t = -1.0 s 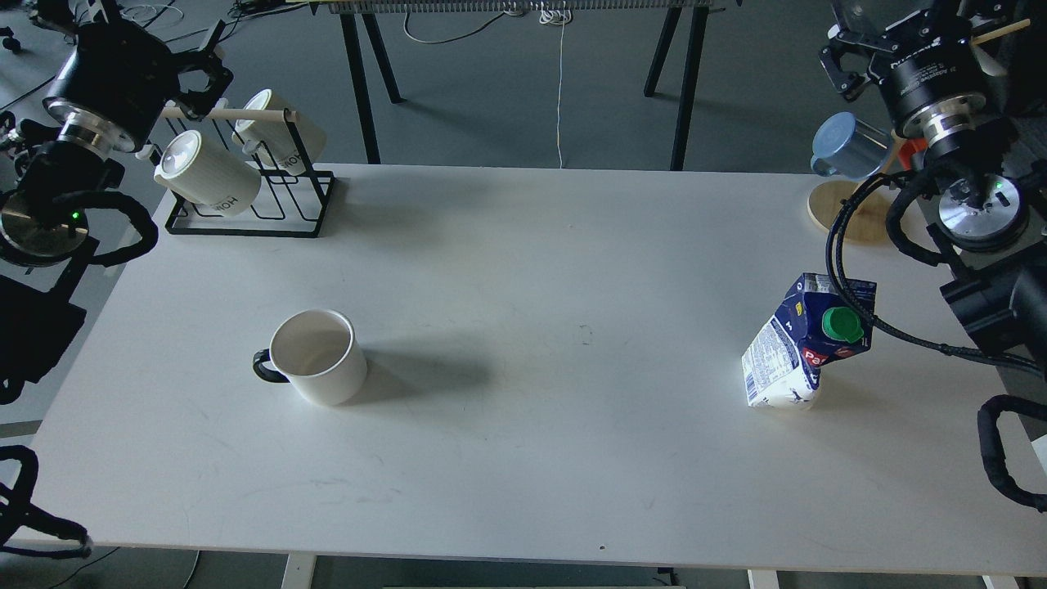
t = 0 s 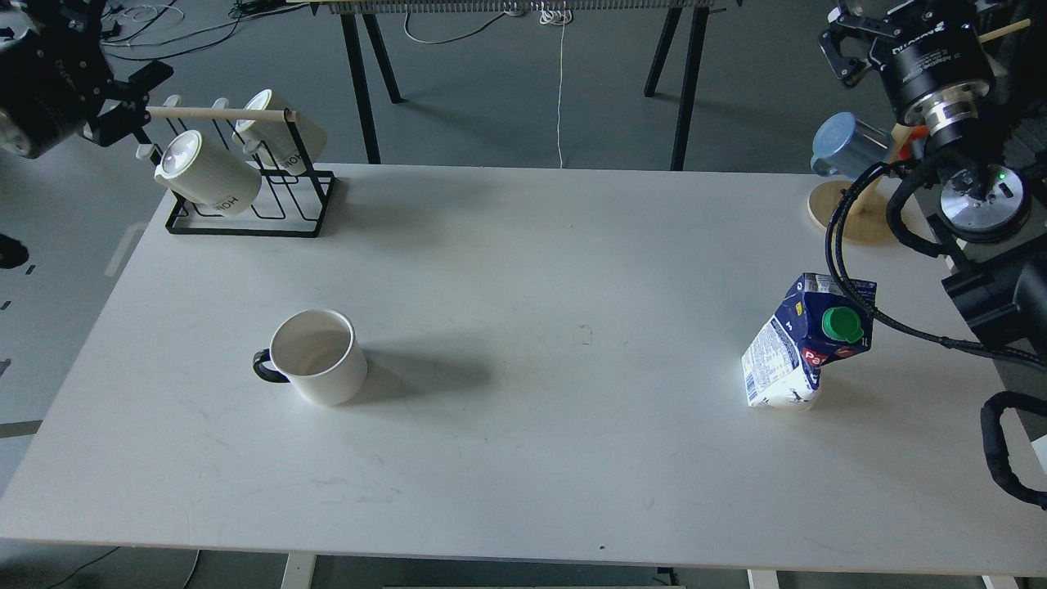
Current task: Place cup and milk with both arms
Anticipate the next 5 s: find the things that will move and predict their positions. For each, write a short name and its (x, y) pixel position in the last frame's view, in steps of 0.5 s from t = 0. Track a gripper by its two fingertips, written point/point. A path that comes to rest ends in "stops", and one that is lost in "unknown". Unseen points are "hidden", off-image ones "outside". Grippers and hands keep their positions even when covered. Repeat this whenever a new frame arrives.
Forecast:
white mug with black handle: (316, 357) (316, 357) (316, 357) (316, 357) (319, 349) (492, 287) (539, 315) (573, 352) (591, 354) stops
robot's left gripper: (146, 13)/(167, 93) (282, 231)/(235, 249) (311, 312)/(257, 292) (291, 331)/(273, 323) (297, 330)/(297, 330) (480, 256)/(480, 256) (562, 316)/(561, 315) (567, 340)/(555, 328) (572, 298)/(546, 277) (534, 107)/(481, 123) outside/(385, 22)
robot's right gripper: outside outside outside/(835, 9) outside/(840, 6) outside/(840, 8) outside outside outside outside outside outside/(1016, 69)

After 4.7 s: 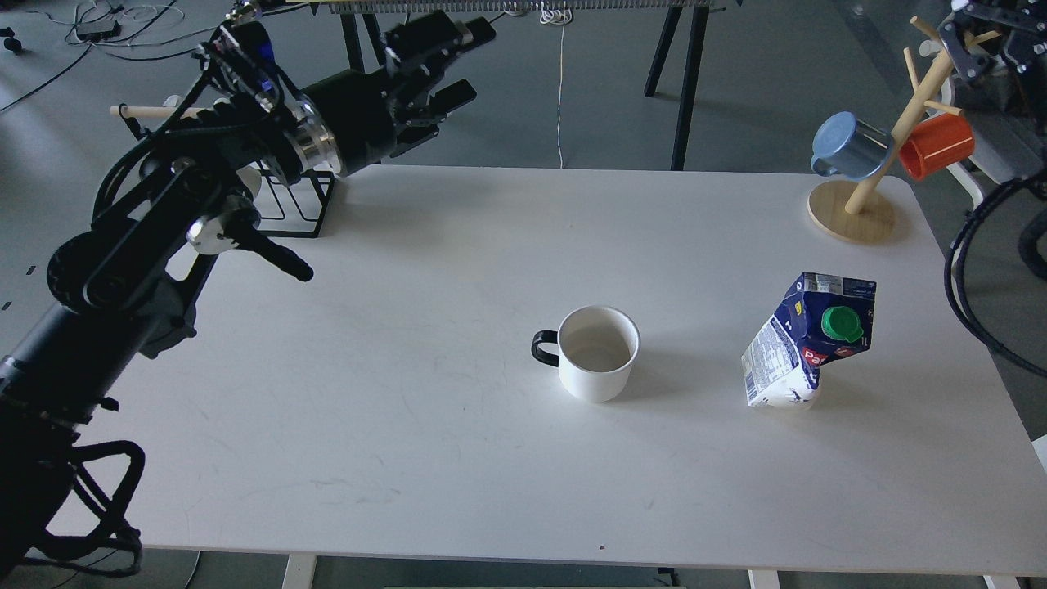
white mug with black handle: (592, 353) (592, 353) (592, 353) (592, 353) (592, 353) (592, 353) (588, 354) (575, 355) (563, 356) stops
blue and white milk carton: (808, 339) (808, 339) (808, 339) (808, 339) (802, 338) (769, 333) (735, 332) (699, 336) (663, 340) stops
robot's left gripper: (477, 35)/(467, 104) outside/(333, 37) outside/(325, 49) outside/(305, 54) outside/(294, 55) outside/(277, 59) (200, 1)/(279, 66) (204, 13)/(281, 76) (203, 15)/(281, 79) (200, 13)/(278, 76) (205, 28)/(285, 86)
robot's right gripper: outside outside/(1026, 175) outside/(987, 437) (897, 416)/(818, 436) (836, 357)/(769, 375) (775, 353)/(764, 356) (709, 351)/(698, 354) (655, 356)/(637, 363) (681, 359)/(613, 384) (736, 400)/(664, 433) (966, 247)/(862, 281)

